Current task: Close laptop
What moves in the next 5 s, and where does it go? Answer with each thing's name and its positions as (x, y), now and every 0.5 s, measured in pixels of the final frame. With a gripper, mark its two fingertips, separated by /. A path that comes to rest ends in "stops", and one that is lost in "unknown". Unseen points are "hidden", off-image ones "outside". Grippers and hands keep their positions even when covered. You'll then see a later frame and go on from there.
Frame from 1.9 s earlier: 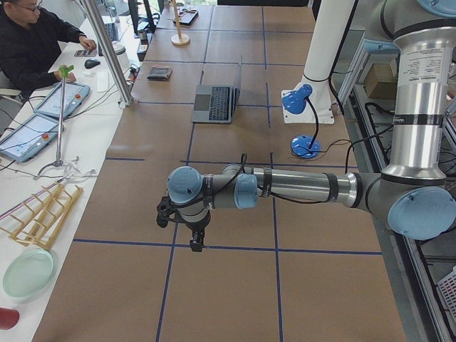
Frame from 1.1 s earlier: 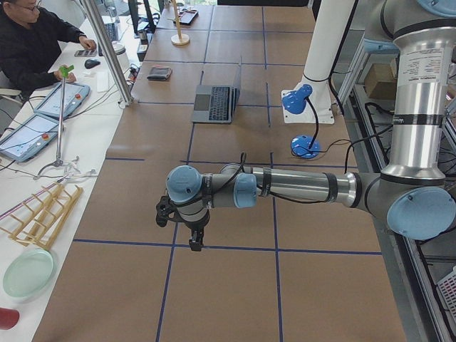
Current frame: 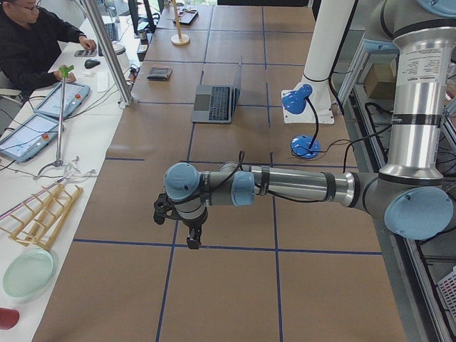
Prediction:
left gripper: (194, 249)/(195, 246) (190, 238)/(191, 236) (188, 225)/(189, 223) (203, 175)/(204, 173) (219, 125)/(219, 123) (234, 91)/(235, 89) (248, 74)/(249, 73) (251, 79)/(252, 78) (254, 84)/(255, 83) (255, 88)/(257, 87) (245, 89)/(246, 88)
right gripper: outside outside outside outside outside outside outside outside outside (255, 68)/(257, 67) (246, 68)/(247, 67)

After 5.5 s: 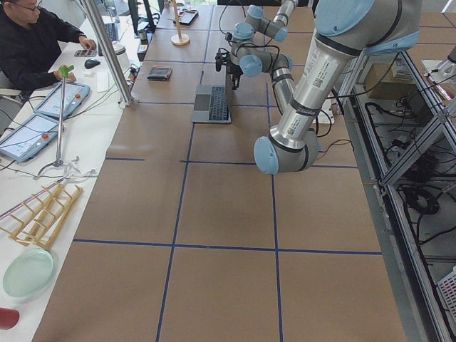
left gripper: (234, 90)/(235, 88) (221, 94)/(222, 92) (212, 99)/(214, 98) (206, 104)/(208, 103) (200, 110)/(202, 109) (199, 113)/(201, 112) (197, 119)/(198, 117) (190, 127)/(191, 125) (184, 135)/(185, 133) (180, 156)/(180, 153) (178, 193)/(179, 190)
right gripper: (236, 68)/(237, 66) (224, 68)/(225, 67) (216, 69)/(217, 68) (209, 70)/(211, 69) (203, 71)/(205, 70) (201, 65)/(202, 64) (199, 59)/(201, 58) (199, 54)/(200, 53) (199, 49)/(200, 48) (199, 46)/(199, 45) outside

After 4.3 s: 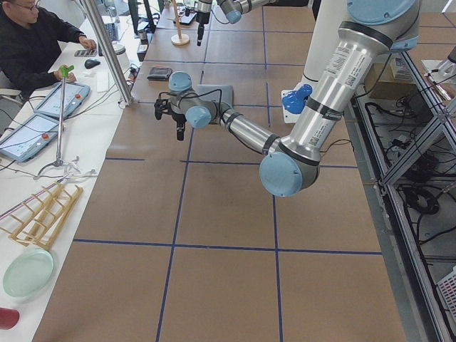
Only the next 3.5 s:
left gripper: (180, 140)/(181, 138) (179, 178)/(180, 175) (177, 215)/(178, 212) (184, 241)/(186, 238) (195, 251)/(196, 248) stops

